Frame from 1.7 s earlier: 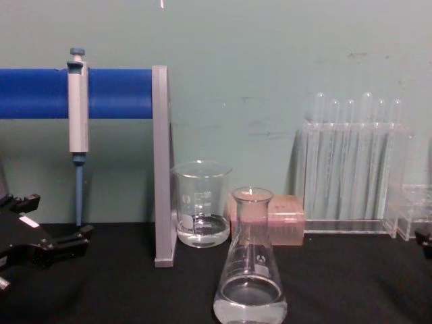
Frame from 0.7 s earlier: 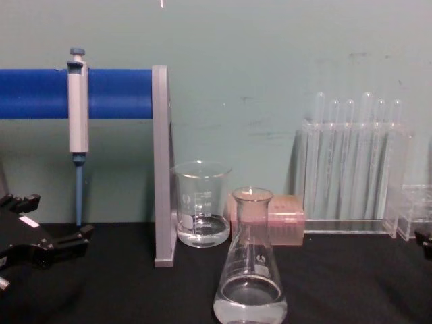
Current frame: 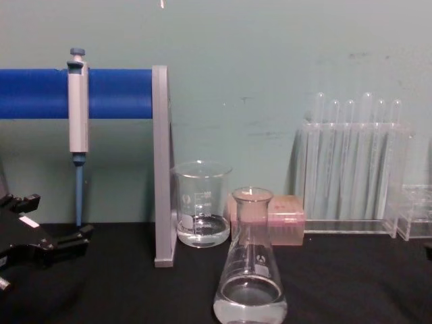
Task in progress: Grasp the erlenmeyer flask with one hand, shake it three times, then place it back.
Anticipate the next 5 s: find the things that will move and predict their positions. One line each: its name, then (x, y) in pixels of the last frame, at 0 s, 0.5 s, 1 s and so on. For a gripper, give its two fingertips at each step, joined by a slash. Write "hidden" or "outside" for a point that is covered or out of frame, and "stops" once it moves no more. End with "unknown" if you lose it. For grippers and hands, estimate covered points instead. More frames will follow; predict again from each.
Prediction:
robot's right gripper: (430, 252)/outside (404, 273)/outside (354, 275)/(395, 240) (308, 267)/(347, 232) (286, 256)/(324, 222) (267, 256)/(305, 223) (251, 249)/(289, 218) (238, 238)/(278, 209) (232, 227)/(272, 200) (227, 220)/(267, 196) (226, 218)/(267, 195)

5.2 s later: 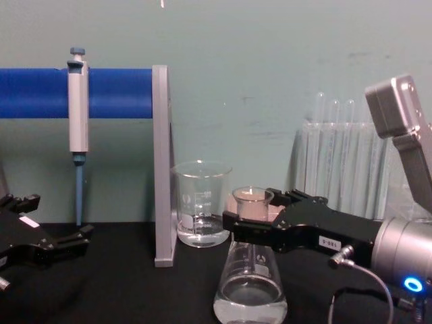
glass erlenmeyer flask: (250, 260) (250, 260) (251, 259) (255, 255) (261, 244) (267, 234) (284, 212) (298, 195) (290, 201) (260, 218) (252, 222)
robot's right gripper: (226, 219)/(267, 195) (226, 219)/(267, 196) (233, 215)/(259, 200) (237, 212)/(256, 202) (238, 212)/(256, 201) (249, 190)/(269, 181) (274, 152)/(295, 146) (290, 142)/(312, 136) (281, 146)/(304, 139) (239, 164)/(261, 153) (232, 166)/(255, 154)

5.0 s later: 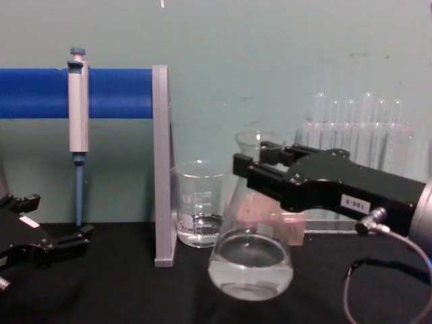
glass erlenmeyer flask: (253, 220) (319, 192) (387, 188) (388, 190) (335, 197) (285, 208) (287, 206) (311, 201) (366, 193) (410, 188) (366, 192)
robot's right gripper: (237, 163)/(259, 152) (306, 139)/(330, 134) (378, 137)/(403, 134) (382, 138)/(408, 134) (323, 145)/(347, 138) (261, 155)/(284, 146) (252, 158)/(275, 148) (302, 143)/(325, 137) (376, 134)/(401, 130) (401, 136)/(428, 132) (356, 139)/(380, 134)

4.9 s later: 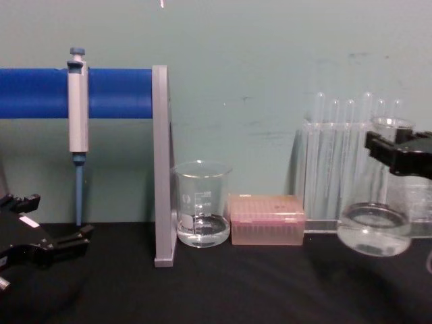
glass erlenmeyer flask: (379, 190) (315, 197) (301, 205) (288, 214) (278, 223) (275, 235) (272, 247) (270, 254) (269, 258) (268, 262) (267, 262)
robot's right gripper: (370, 138)/(395, 134) (304, 143)/(328, 137) (269, 153)/(292, 145) (265, 159)/(287, 151) (264, 169)/(284, 160) (263, 186)/(282, 177) (259, 195)/(278, 186) (254, 207)/(273, 197) (253, 213)/(271, 203) (253, 216)/(272, 206) (254, 217)/(272, 207)

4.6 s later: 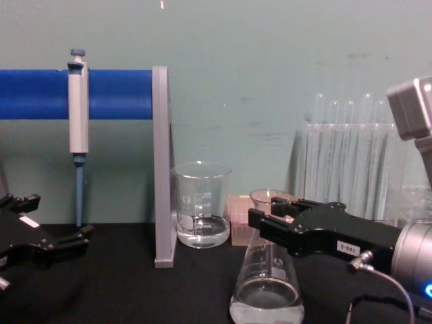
robot's right gripper: (253, 216)/(272, 207) (254, 217)/(272, 207) (253, 218)/(273, 208) (244, 225)/(281, 206) (242, 225)/(284, 203) (252, 228)/(293, 204) (314, 234)/(355, 213) (387, 203)/outside stops

